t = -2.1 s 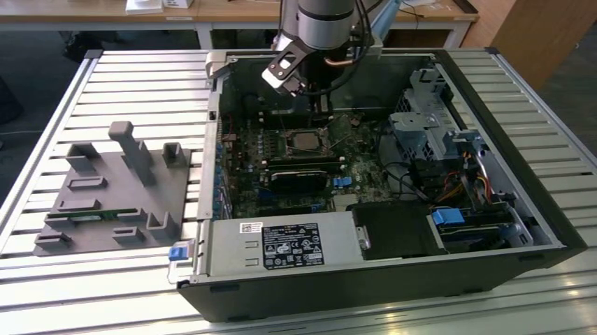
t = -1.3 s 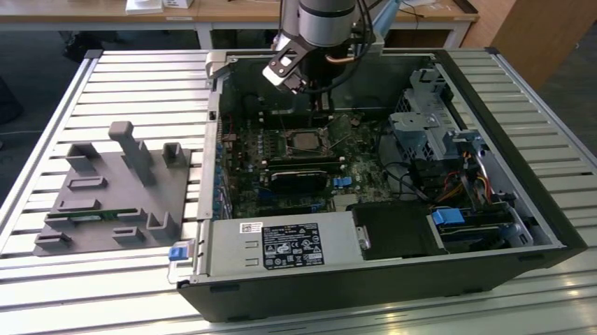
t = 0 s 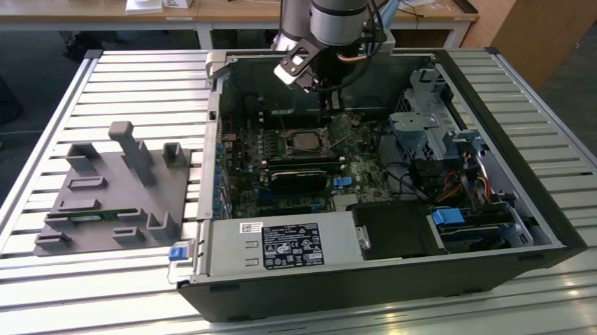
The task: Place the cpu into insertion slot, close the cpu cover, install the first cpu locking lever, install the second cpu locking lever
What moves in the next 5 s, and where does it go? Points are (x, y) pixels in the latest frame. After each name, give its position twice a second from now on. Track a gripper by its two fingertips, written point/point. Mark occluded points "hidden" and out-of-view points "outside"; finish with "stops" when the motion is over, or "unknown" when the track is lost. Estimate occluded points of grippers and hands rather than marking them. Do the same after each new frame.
gripper: (324, 128)/(324, 128) (324, 125)/(324, 125) (325, 124)/(324, 124) (325, 124)/(325, 124) (327, 124)/(327, 123) (329, 124)/(329, 123) (331, 123)/(331, 123) (333, 123)/(333, 123) (335, 123)/(335, 123) (338, 123)/(338, 123) (341, 123)/(341, 123)

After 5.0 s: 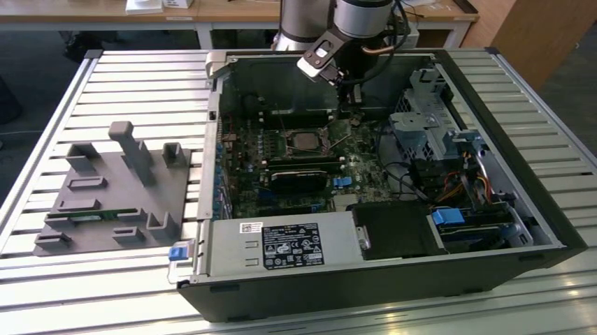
gripper: (341, 123)/(341, 123) (342, 123)/(342, 123) (343, 123)/(343, 123) (343, 123)/(343, 123) (344, 123)/(344, 123) (346, 123)/(346, 123) (350, 123)/(350, 123) (353, 123)/(353, 123) (356, 123)/(356, 123) stops

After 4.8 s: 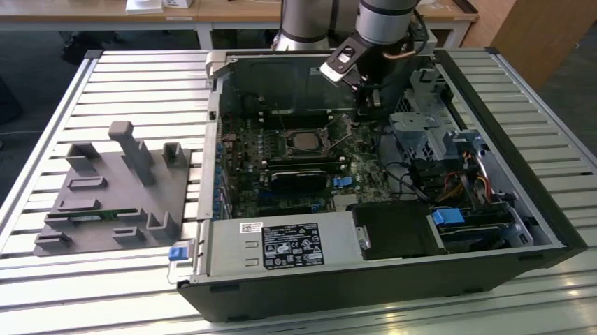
gripper: (357, 126)/(357, 125) (357, 128)/(357, 128) (355, 128)/(355, 128) (353, 128)/(353, 128) (350, 129)/(350, 128) (347, 129)/(347, 129) (343, 129)/(343, 129) (341, 129)/(341, 129) (339, 129)/(339, 129) stops

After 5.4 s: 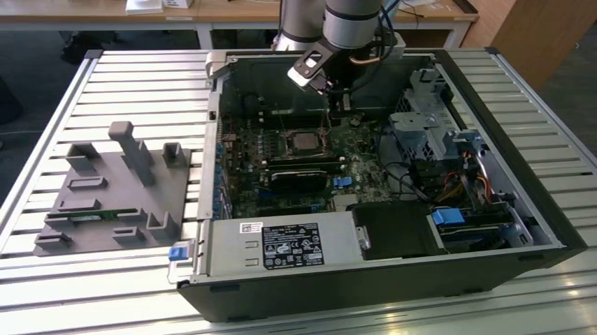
gripper: (333, 130)/(333, 129) (331, 130)/(331, 130) (331, 131)/(330, 130) (330, 132)/(330, 132) (329, 133)/(329, 132) (329, 133)/(328, 132) (325, 133)/(325, 133) (324, 135)/(324, 135) (321, 136)/(321, 135) stops

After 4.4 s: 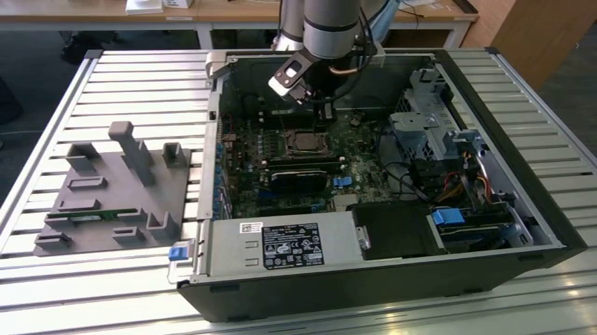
gripper: (318, 136)/(318, 136) (317, 137)/(317, 136) (315, 138)/(315, 137) (313, 139)/(313, 139) (309, 140)/(309, 139) (306, 141)/(306, 141) (304, 143)/(304, 142) (302, 143)/(302, 143) (300, 144)/(300, 144) stops

